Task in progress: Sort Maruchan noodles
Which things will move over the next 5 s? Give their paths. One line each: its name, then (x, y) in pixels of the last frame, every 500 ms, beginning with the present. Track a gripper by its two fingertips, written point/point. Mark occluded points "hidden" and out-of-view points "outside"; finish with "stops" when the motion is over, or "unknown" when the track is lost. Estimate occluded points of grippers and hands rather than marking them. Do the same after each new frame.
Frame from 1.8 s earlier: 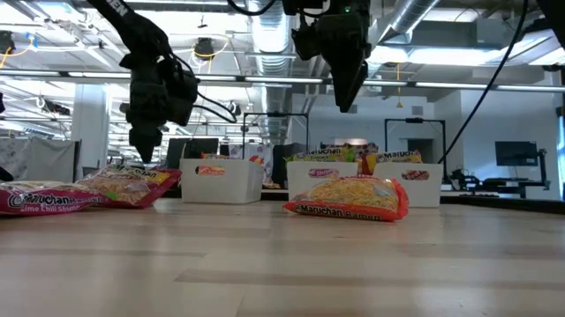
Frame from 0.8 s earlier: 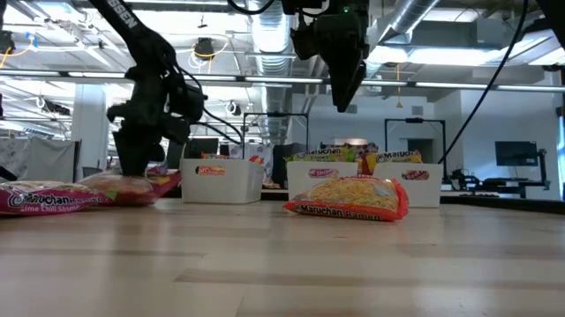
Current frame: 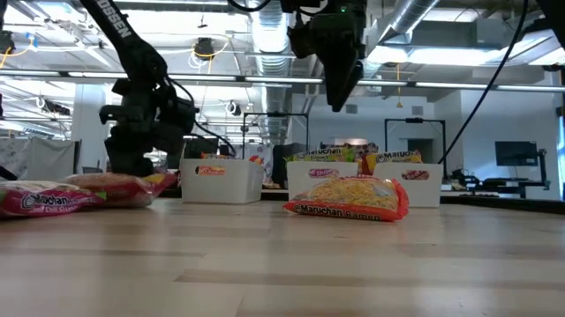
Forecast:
maroon roast beef ramen packet: (117, 189) (138, 181) (157, 180) (180, 177) (197, 175) (202, 174) (204, 175) (218, 170) (245, 155) (272, 139) (316, 119)
robot's left gripper: (123, 190)/(123, 188) (144, 162)/(144, 162) (168, 156)/(168, 155) (193, 148)/(193, 148) (204, 139)/(204, 139) (208, 136)/(208, 136) (210, 136)/(210, 136) (216, 133)/(216, 133) (230, 116)/(230, 116) (235, 80)/(234, 79) (238, 51)/(238, 50)
robot's right gripper: (334, 106)/(339, 113) (328, 104)/(334, 112) (304, 91)/(315, 105) (270, 79)/(276, 98) (258, 108)/(262, 123) (244, 115)/(249, 134) (233, 131)/(239, 149) (240, 161)/(245, 168) (249, 164)/(250, 164) (283, 128)/(283, 129) (338, 102)/(338, 102)

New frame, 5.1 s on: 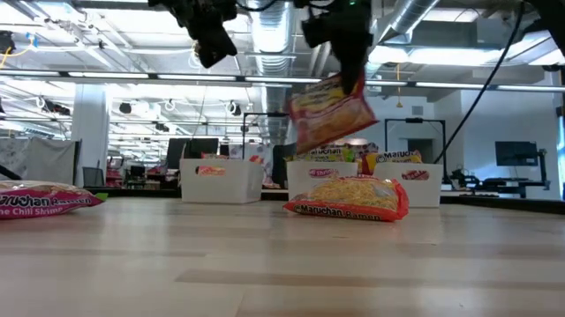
maroon roast beef ramen packet: (330, 113) (371, 100) (394, 131) (392, 139) (392, 156) (390, 166) (391, 166) (395, 158) (393, 161) (392, 164) (391, 167)
robot's left gripper: (235, 52)/(235, 51) (229, 58)/(229, 58) (226, 68)/(226, 68) (226, 68)/(226, 68) (224, 70)/(224, 70) (225, 70)/(225, 69) (225, 70)/(225, 70) (225, 70)/(225, 70) (224, 70)/(224, 70) (220, 72)/(220, 72) (220, 72)/(220, 72)
robot's right gripper: (348, 96)/(348, 96) (386, 86)/(386, 86) (411, 114)/(411, 114) (413, 123)/(413, 123) (406, 139)/(406, 139) (398, 149)/(398, 149) (407, 149)/(406, 148) (412, 131)/(414, 131) (418, 139)/(424, 140) (425, 167)/(432, 165) (412, 162)/(422, 164)

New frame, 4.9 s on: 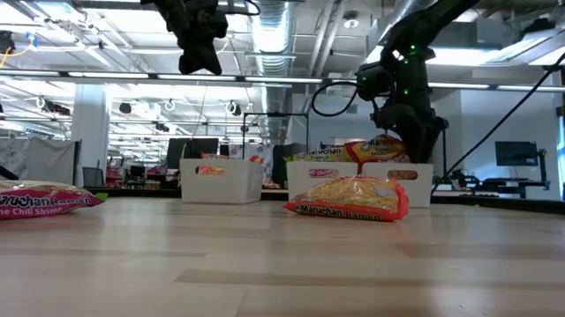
robot's left gripper: (220, 72)/(220, 72) (220, 72)/(220, 72) (220, 72)/(220, 72) (220, 72)/(220, 72) (213, 73)/(213, 72) (167, 46)/(166, 45) (151, 38)/(151, 38) (144, 33)/(144, 32) (144, 32)/(143, 32) (145, 37)/(145, 36) (135, 61)/(135, 54)
robot's right gripper: (412, 166)/(422, 167) (405, 165)/(417, 167) (411, 169)/(423, 170) (423, 149)/(435, 151) (406, 115)/(418, 123) (396, 90)/(406, 105) (401, 129)/(417, 146) (385, 166)/(404, 180) (372, 171)/(390, 187) stops

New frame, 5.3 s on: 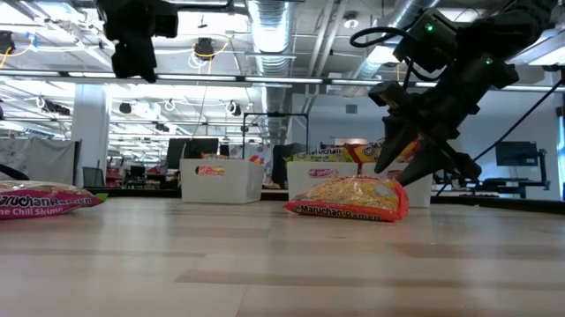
orange chicken ramen packet: (349, 198) (349, 198) (335, 200) (315, 176) (288, 130) (268, 94) (256, 70) (253, 61) (254, 63) (255, 65) (248, 74)
robot's left gripper: (154, 79)/(154, 67) (166, 78)/(166, 65) (166, 77)/(166, 65) (166, 78)/(166, 65) (172, 66)/(172, 51) (189, 44)/(185, 26) (214, 35)/(205, 13) (224, 53)/(214, 31) (241, 64)/(232, 42) (242, 58)/(238, 45) (234, 57)/(234, 57)
robot's right gripper: (373, 171)/(392, 188) (373, 178)/(393, 195) (353, 201)/(373, 218) (340, 191)/(341, 191) (292, 100)/(292, 100) (262, 25)/(262, 26) (261, 28)/(261, 29) (259, 20)/(259, 21) (258, 24)/(258, 24) (258, 25)/(258, 26) (256, 17)/(261, 36)

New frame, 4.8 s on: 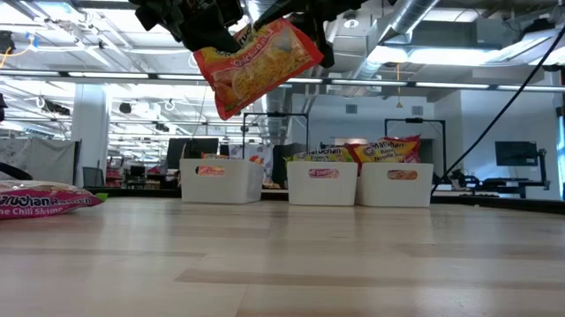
orange chicken ramen packet: (256, 66) (237, 86) (229, 99) (223, 97) (218, 115) (219, 132) (224, 142) (226, 150) (229, 157) stops
robot's left gripper: (240, 52)/(240, 51) (225, 75)/(225, 75) (218, 95)/(218, 95) (216, 82)/(216, 82) (212, 101)/(212, 101) (217, 121)/(217, 121) (224, 136)/(224, 136) (231, 149)/(231, 149) (231, 155)/(232, 152) (228, 147)/(232, 140) (209, 127)/(213, 120)
robot's right gripper: (257, 22)/(260, 31) outside/(271, 25) (279, 25)/(285, 47) (293, 48)/(299, 66) (298, 52)/(303, 69) (301, 59)/(308, 76) (300, 56)/(306, 75) (300, 56)/(306, 75) (300, 57)/(306, 75) (301, 58)/(306, 75) (308, 68)/(314, 85)

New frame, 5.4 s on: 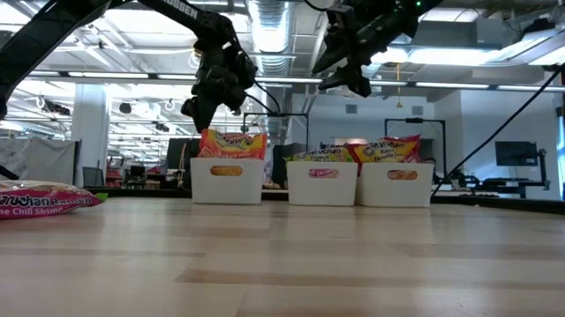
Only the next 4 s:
robot's left gripper: (201, 130)/(205, 126) (200, 105)/(204, 100) (195, 116)/(199, 111) (195, 158)/(200, 155) (195, 172)/(200, 168) (199, 146)/(204, 142) (197, 103)/(201, 96) (145, 54)/(147, 40) (39, 43)/(36, 20)
robot's right gripper: (311, 70)/(318, 87) (314, 73)/(320, 90) (316, 75)/(323, 92) (316, 76)/(323, 93) (316, 76)/(323, 93) (316, 77)/(323, 94) (315, 75)/(321, 92) (310, 55)/(318, 77) (299, 26)/(308, 54)

